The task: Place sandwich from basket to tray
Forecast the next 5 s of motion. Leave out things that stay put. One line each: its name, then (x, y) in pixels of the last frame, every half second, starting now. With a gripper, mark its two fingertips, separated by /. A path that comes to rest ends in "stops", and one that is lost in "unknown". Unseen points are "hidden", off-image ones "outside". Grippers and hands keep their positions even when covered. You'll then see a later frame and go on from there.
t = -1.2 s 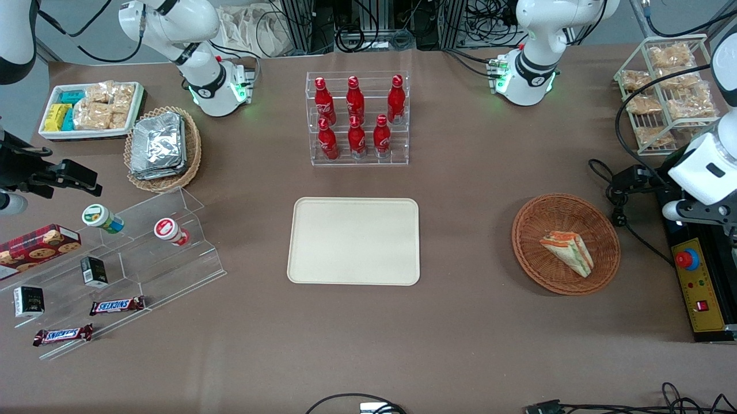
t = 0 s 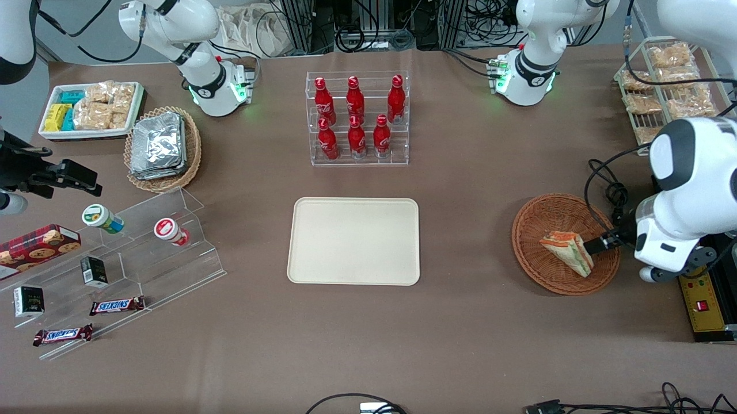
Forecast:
wrapped triangular sandwich: (568, 252) (568, 252) (568, 252) (568, 252) (559, 248) (551, 245) (508, 241) (453, 240) (422, 242) (394, 244) (394, 244)
gripper: (588, 247)/(623, 233) (565, 250)/(592, 231) (558, 248)/(584, 229) (556, 255)/(579, 237) (563, 254)/(574, 246) (562, 239)/(569, 234) (512, 232)/(519, 230) (425, 238)/(432, 238) (391, 233)/(397, 233) (388, 231)/(410, 233) (424, 222)/(460, 222)

